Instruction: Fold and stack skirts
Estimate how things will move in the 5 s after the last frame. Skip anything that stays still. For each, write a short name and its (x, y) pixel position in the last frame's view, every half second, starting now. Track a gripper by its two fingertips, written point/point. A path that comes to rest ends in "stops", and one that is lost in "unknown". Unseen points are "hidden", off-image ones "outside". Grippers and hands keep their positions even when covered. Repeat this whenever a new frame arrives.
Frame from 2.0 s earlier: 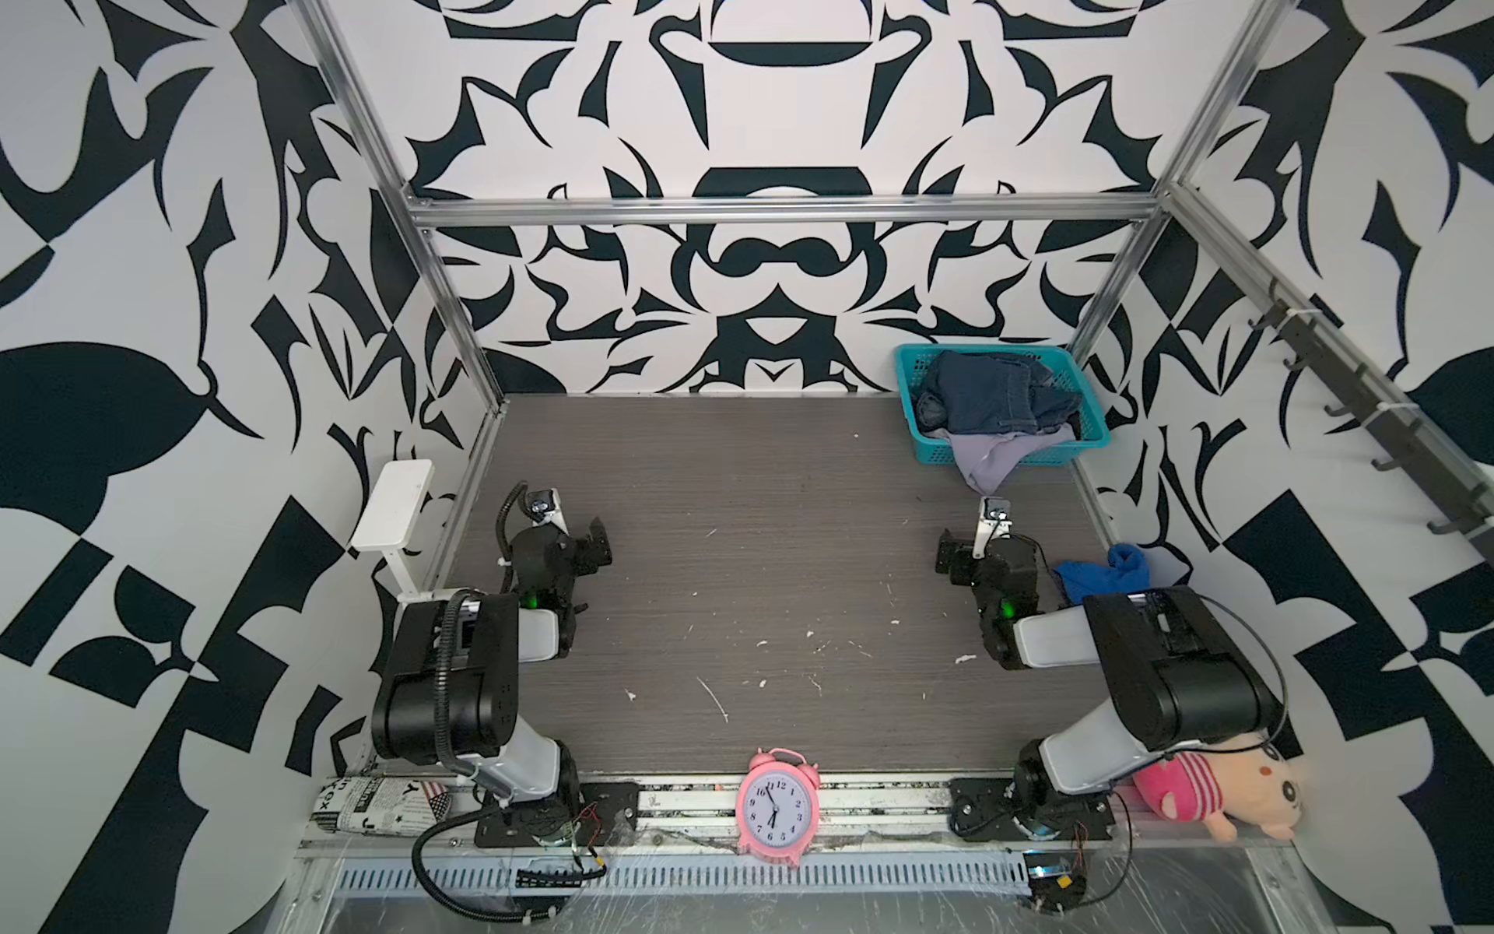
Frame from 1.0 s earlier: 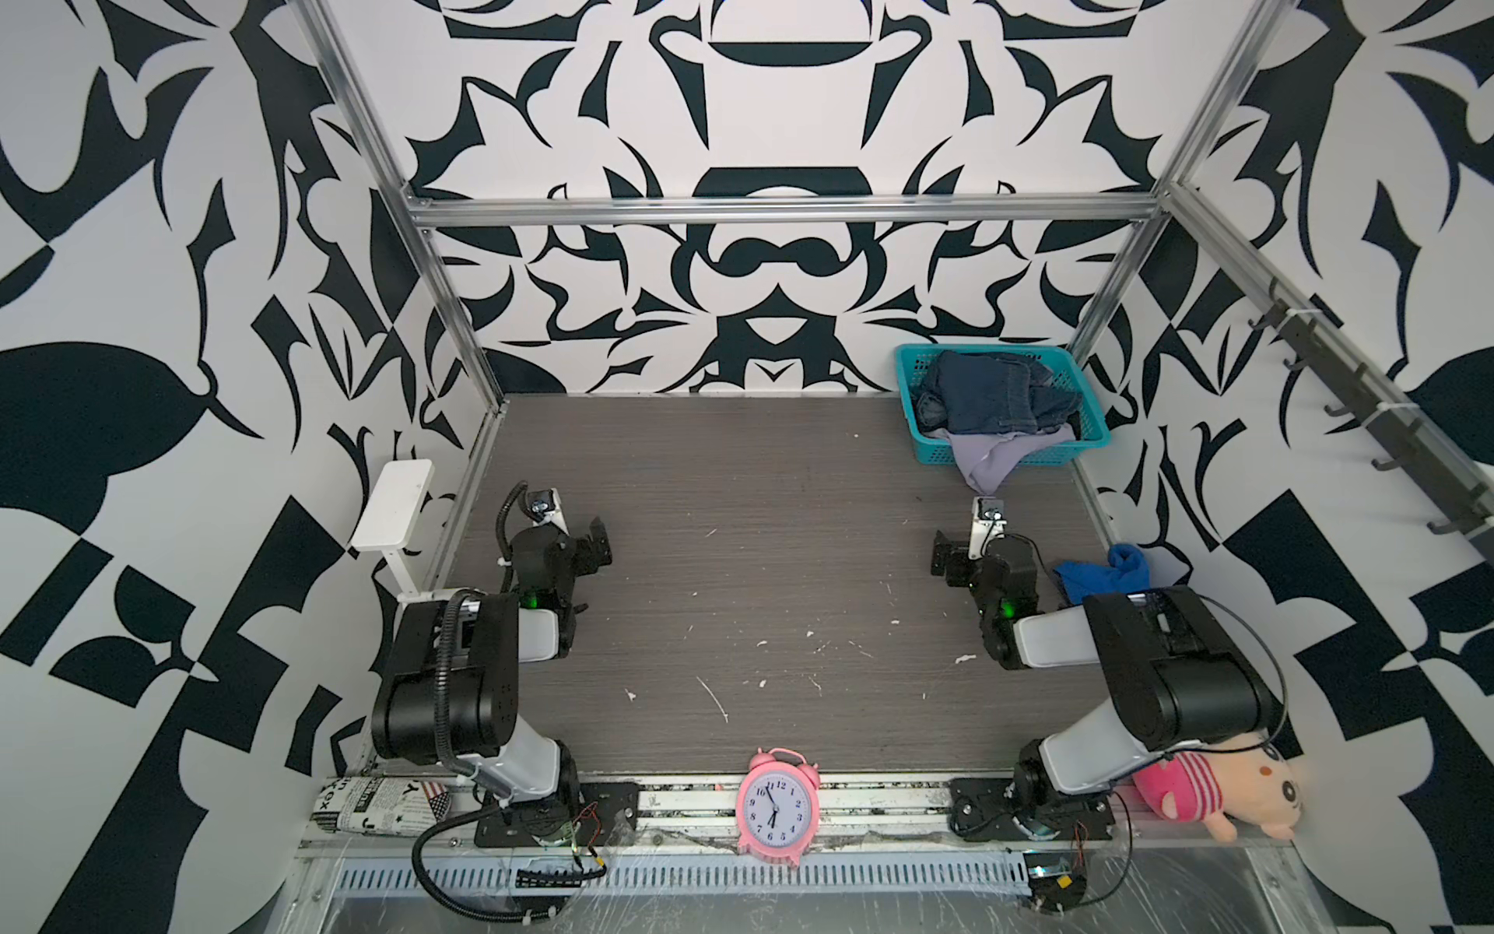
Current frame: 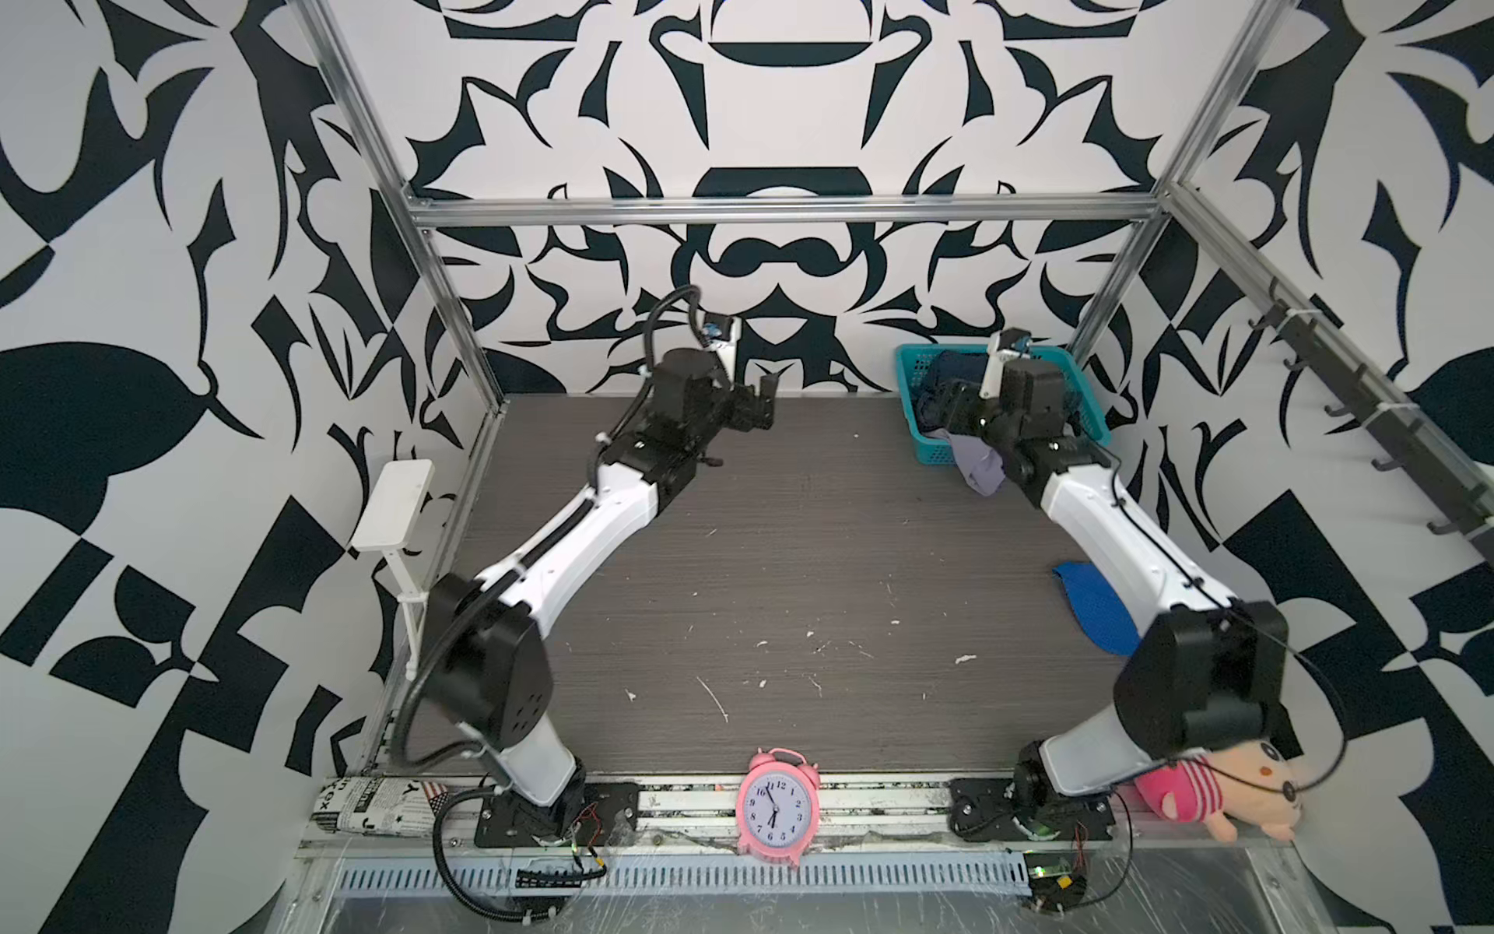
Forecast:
dark blue denim skirt: (999, 392) (999, 392) (997, 392) (992, 390) (980, 350) (868, 412) (786, 465) (750, 508) (742, 521) stops
robot's left gripper: (715, 365)/(775, 377) (796, 377)/(848, 387) (810, 389)/(861, 399) (811, 403)/(860, 411) (818, 345)/(874, 359) (775, 392)/(832, 415) (689, 486)/(691, 487) (665, 523)/(681, 525) (683, 501)/(686, 501) (714, 502)/(716, 502) (684, 493)/(728, 492)
robot's right gripper: (943, 385)/(981, 394) (999, 362)/(1045, 382) (941, 369)/(981, 382) (959, 352)/(959, 352) (1012, 247)/(1013, 248) (951, 215)/(952, 215) (838, 399)/(849, 399) (835, 419)/(857, 421) (731, 622)/(746, 594) (691, 642)/(711, 609) (704, 578)/(704, 578)

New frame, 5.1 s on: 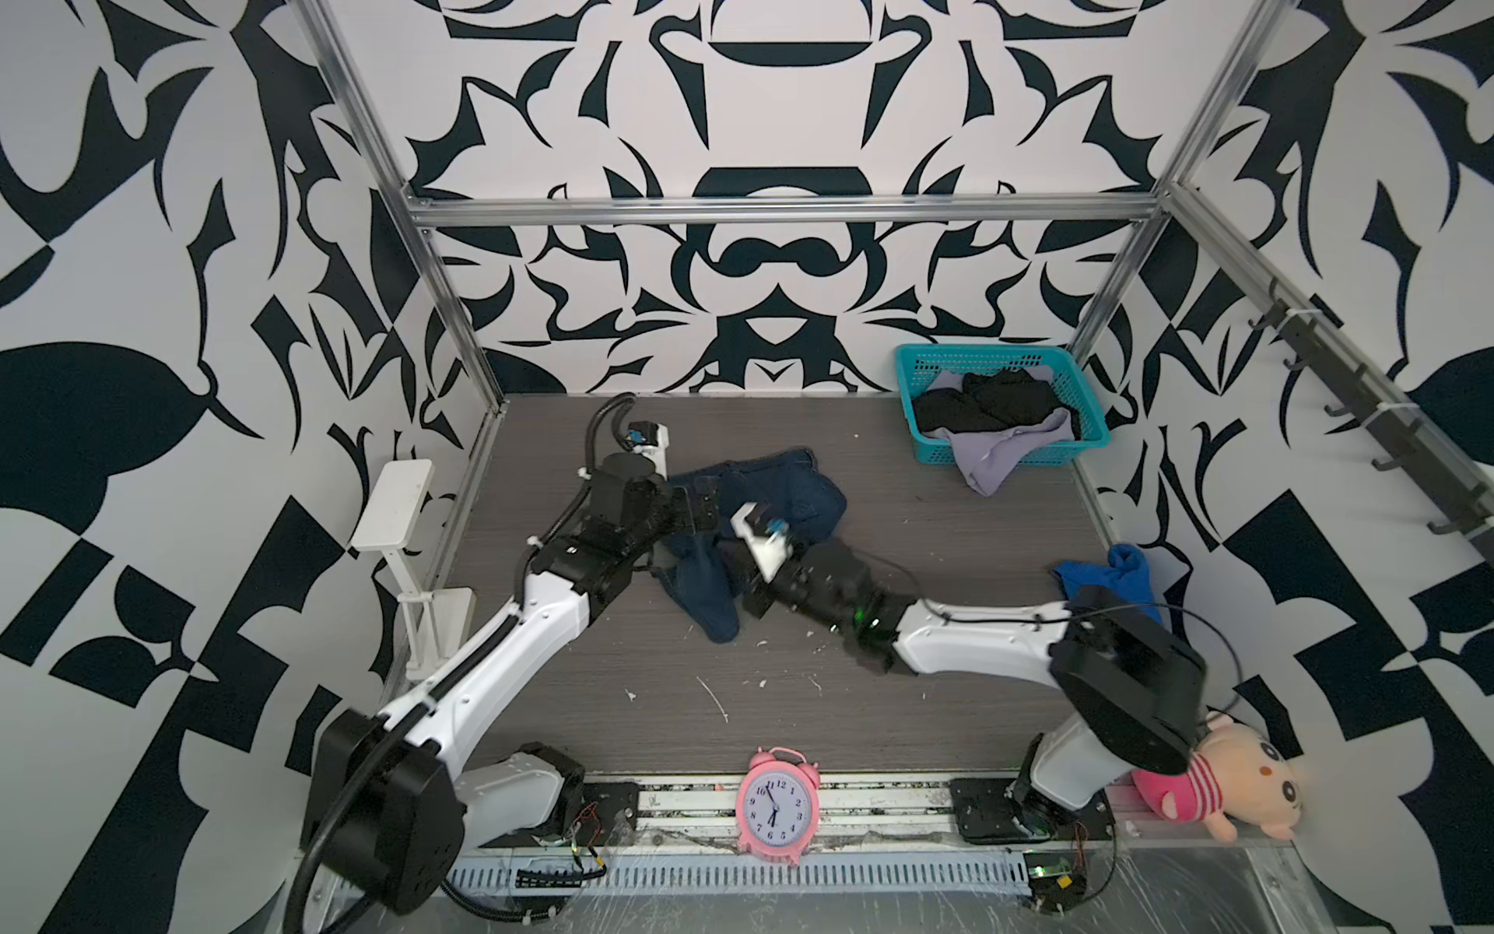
dark blue denim skirt: (742, 530) (735, 535) (738, 532) (743, 528) (759, 527) (760, 521) (737, 497) (785, 527) (769, 530) (761, 509) (755, 497)
robot's left gripper: (661, 485)/(719, 483) (640, 513)/(689, 509) (607, 518)/(653, 500) (631, 522)/(666, 507) (666, 523)/(688, 512) (649, 486)/(651, 485) (609, 416)/(611, 416) (618, 447)/(620, 447) (622, 453)/(624, 453) (634, 440)/(636, 439) (594, 414)/(621, 403)
robot's right gripper: (721, 547)/(721, 547) (759, 543)/(774, 524) (700, 664)/(723, 626) (736, 588)/(736, 587) (812, 569)/(812, 568) (860, 512)/(861, 512) (910, 447)/(911, 446) (967, 456)/(968, 455) (959, 413)/(960, 413) (875, 390)/(875, 390) (833, 361)/(868, 347)

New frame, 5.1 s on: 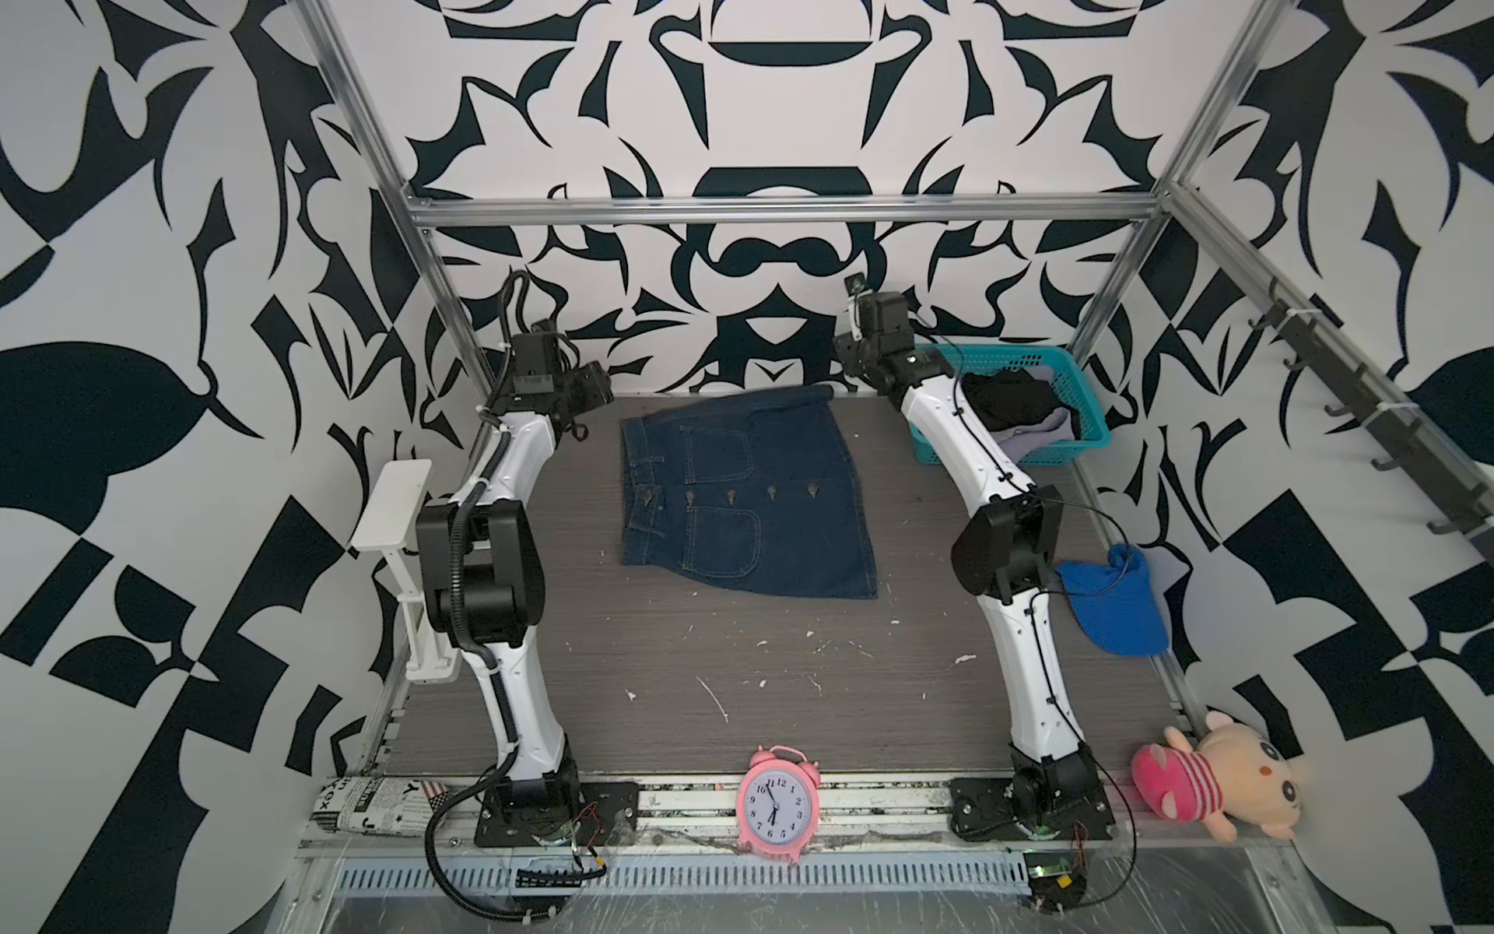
robot's left gripper: (581, 388)/(611, 377) (601, 475)/(636, 458) (617, 571)/(642, 557) (631, 568)/(633, 568) (609, 566)/(638, 551) (636, 551)/(638, 550) (625, 526)/(639, 519) (652, 563)/(655, 561) (630, 541)/(631, 540) (639, 579)/(668, 566) (663, 560)/(666, 559)
robot's right gripper: (845, 332)/(884, 319) (861, 416)/(902, 404) (865, 554)/(901, 552) (854, 582)/(879, 586) (854, 581)/(860, 582) (865, 573)/(865, 573) (883, 557)/(883, 557) stops

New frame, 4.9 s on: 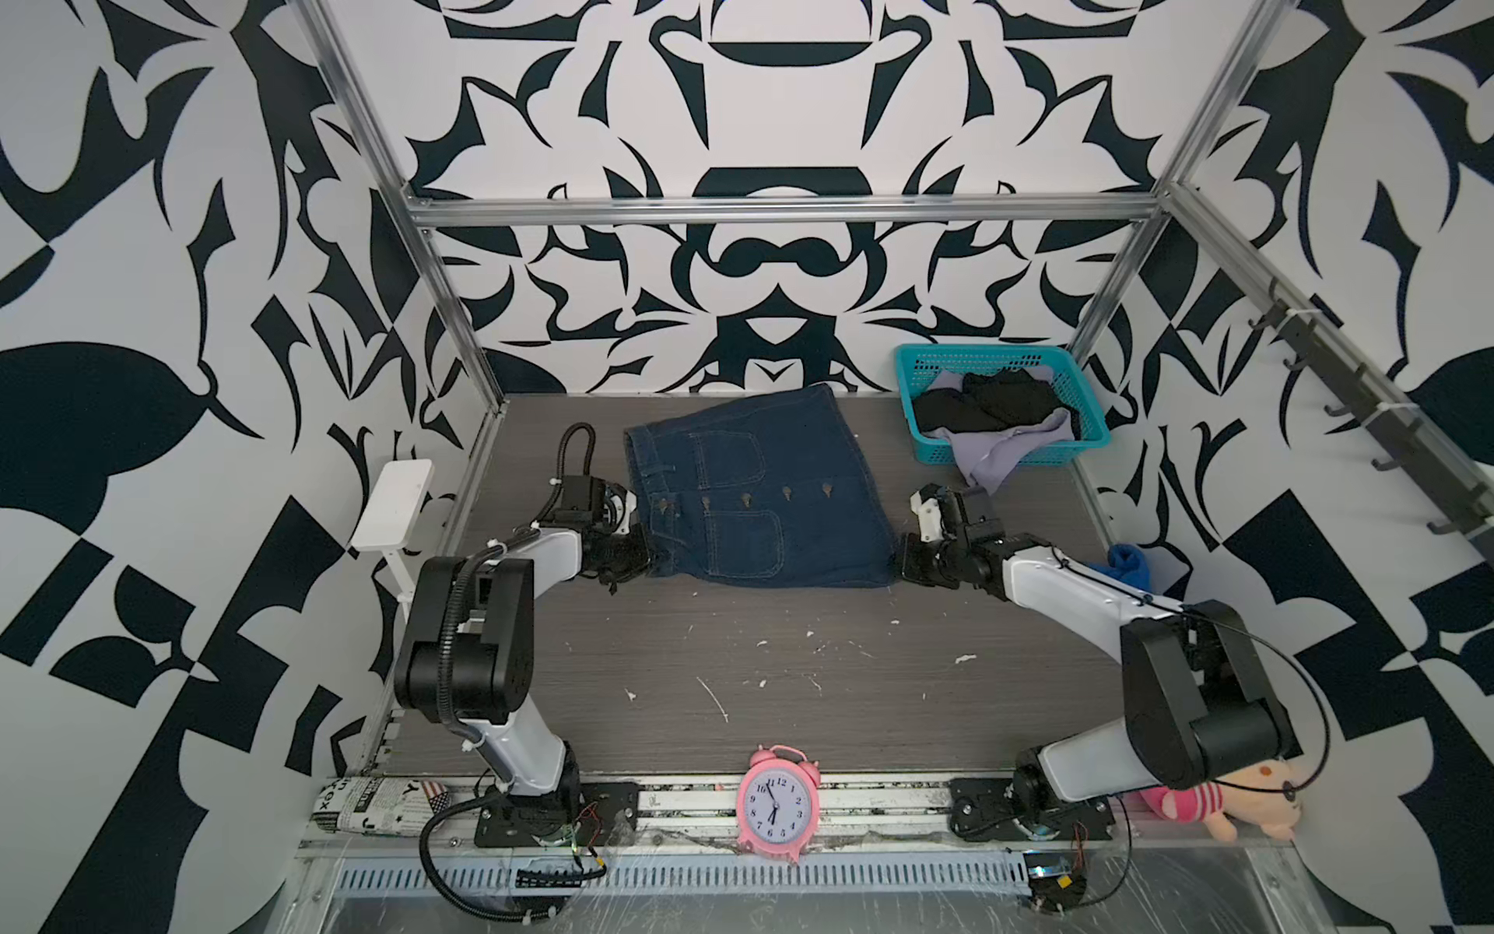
robot's left gripper: (659, 561)/(670, 555) (639, 541)/(641, 540) (628, 577)/(644, 566) (643, 532)/(648, 529) (651, 530)/(652, 529) (651, 504)/(653, 503) (651, 500)/(653, 500) (653, 493)/(654, 493) (672, 473)/(673, 472) (630, 452)/(657, 441) (616, 576)/(647, 553)
robot's right gripper: (890, 561)/(890, 561) (890, 559)/(890, 559) (884, 567)/(901, 571) (878, 524)/(879, 524) (828, 498)/(828, 498) (855, 517)/(855, 517) (836, 480)/(836, 480) (817, 470)/(818, 470) (876, 478)/(876, 478) (865, 436)/(866, 436) (868, 576)/(892, 579)

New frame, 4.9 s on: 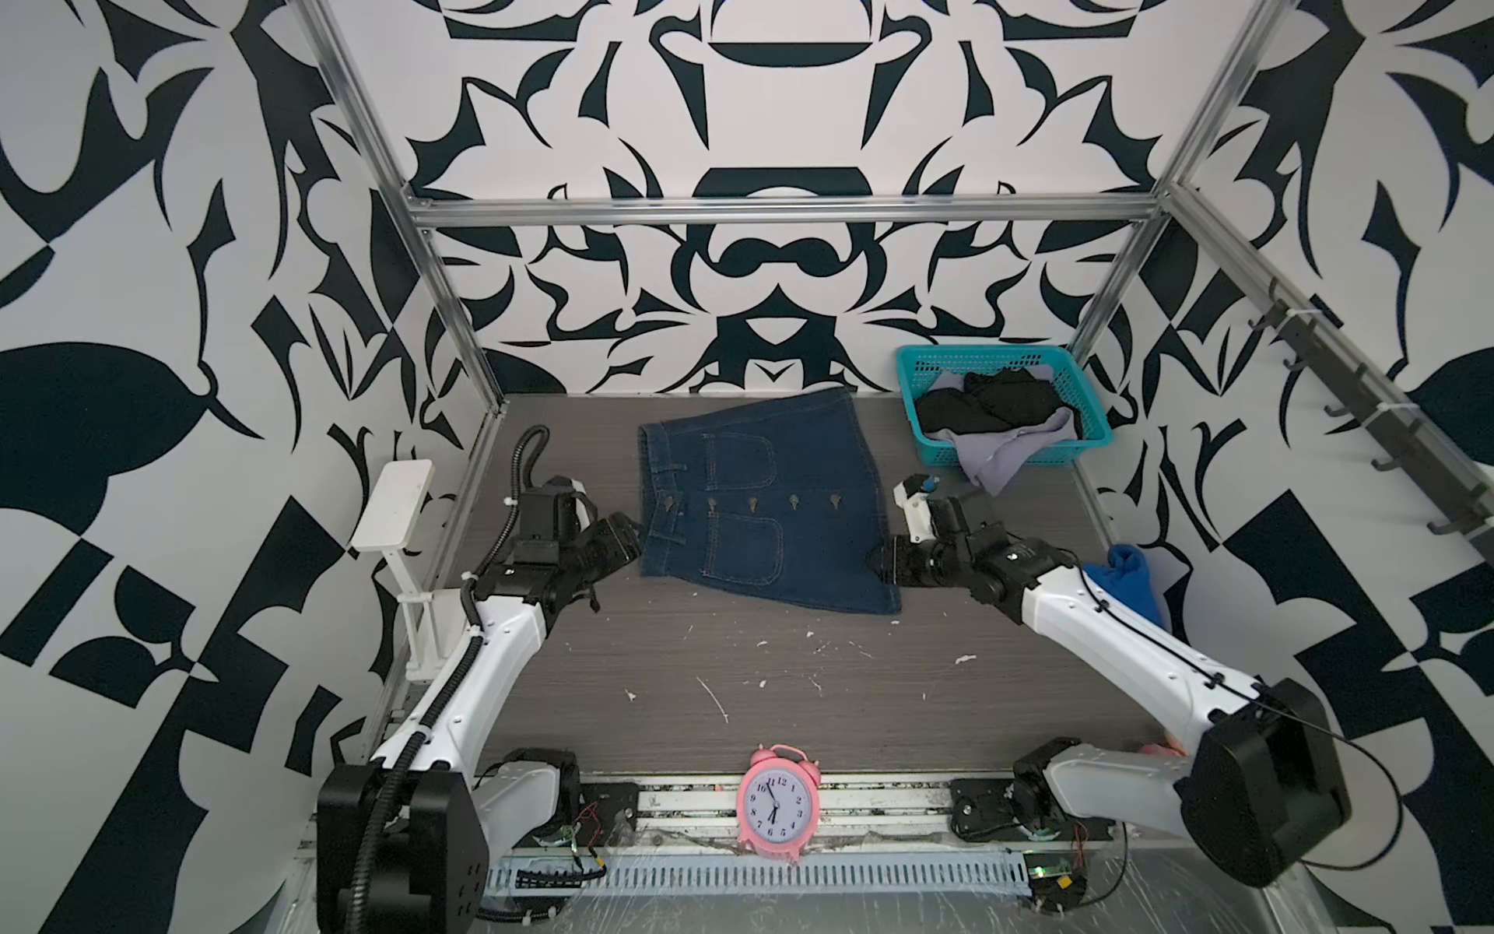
dark blue denim skirt: (775, 502) (775, 502) (775, 502) (772, 504) (767, 506) (766, 510) (774, 533) (782, 545) (779, 528) (773, 524) (766, 518)
robot's left gripper: (610, 550)/(643, 530) (635, 606)/(666, 572) (648, 574)/(672, 548) (658, 571)/(661, 569) (652, 580)/(654, 577) (651, 582)/(653, 579) (652, 619)/(655, 616) (652, 595)/(654, 592) (645, 567)/(648, 564) (634, 546)/(636, 543) (626, 520)/(628, 517)
robot's right gripper: (865, 556)/(887, 557) (871, 603)/(893, 610) (877, 607)/(899, 619) (881, 612)/(911, 633) (869, 599)/(887, 615) (881, 604)/(881, 605) (904, 635)/(904, 635) (922, 568)/(923, 569) (910, 500)/(911, 500) (893, 491)/(894, 491) (888, 457)/(889, 457)

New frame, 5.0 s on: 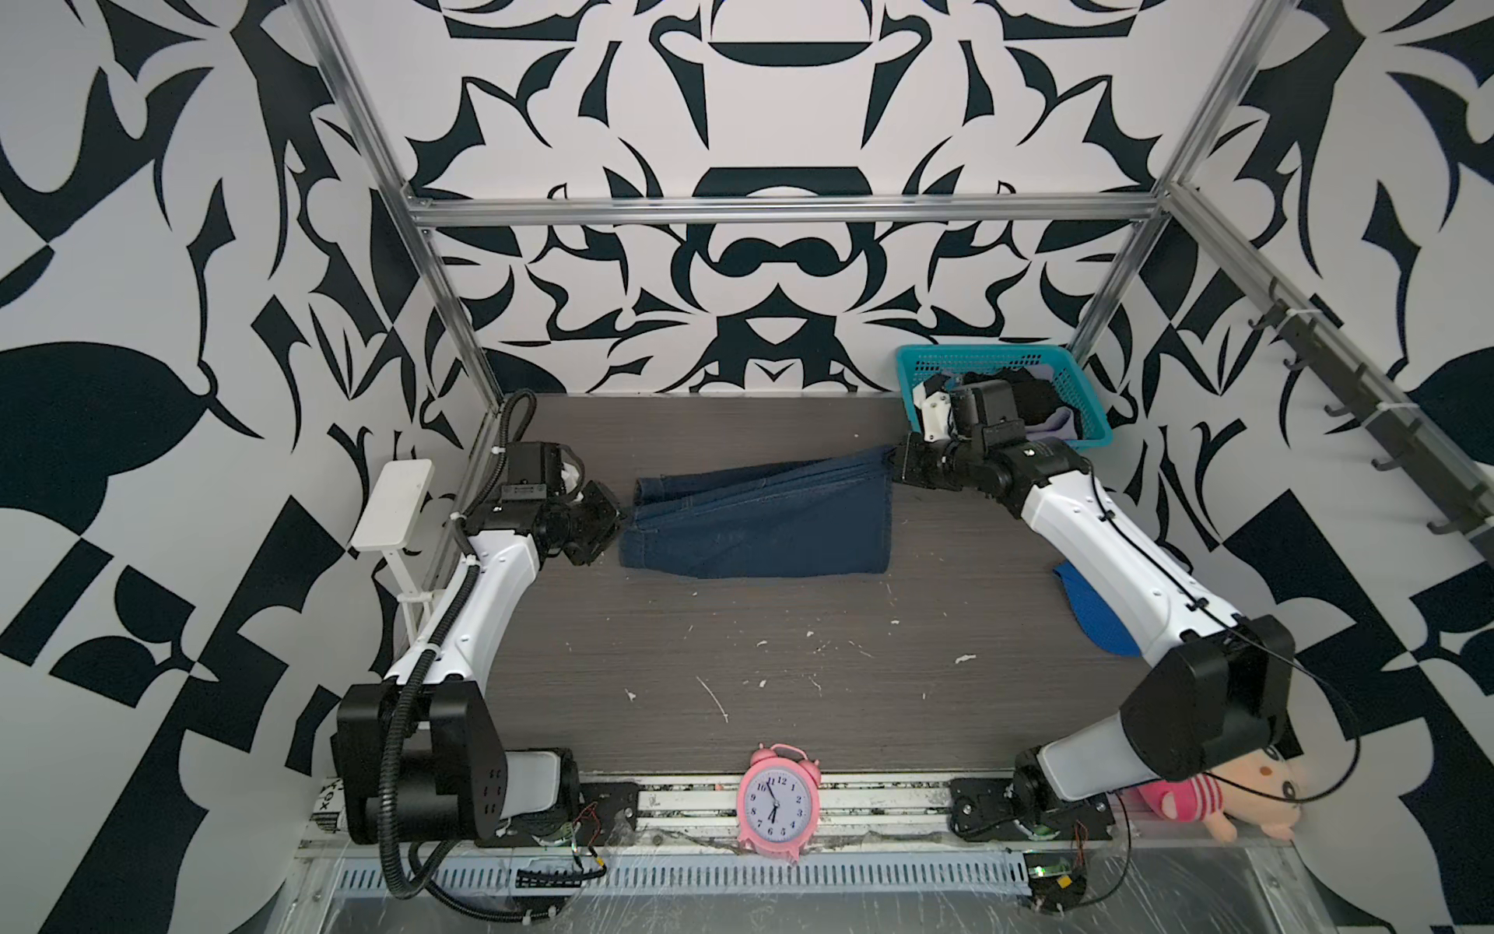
robot's left gripper: (627, 522)/(629, 519) (626, 508)/(628, 506) (630, 519)/(632, 516) (629, 508)/(632, 505) (638, 493)/(640, 490) (642, 483)/(644, 480) (602, 471)/(629, 447) (618, 487)/(648, 468) (633, 509)/(646, 500) (639, 511)/(640, 510) (628, 547)/(630, 546)
robot's right gripper: (889, 457)/(890, 457) (887, 446)/(889, 446) (876, 459)/(877, 459) (862, 459)/(864, 459) (887, 435)/(889, 435) (880, 448)/(881, 448) (879, 400)/(912, 407) (868, 453)/(893, 458) (853, 487)/(877, 493) (834, 418)/(857, 426) (825, 459)/(838, 462)

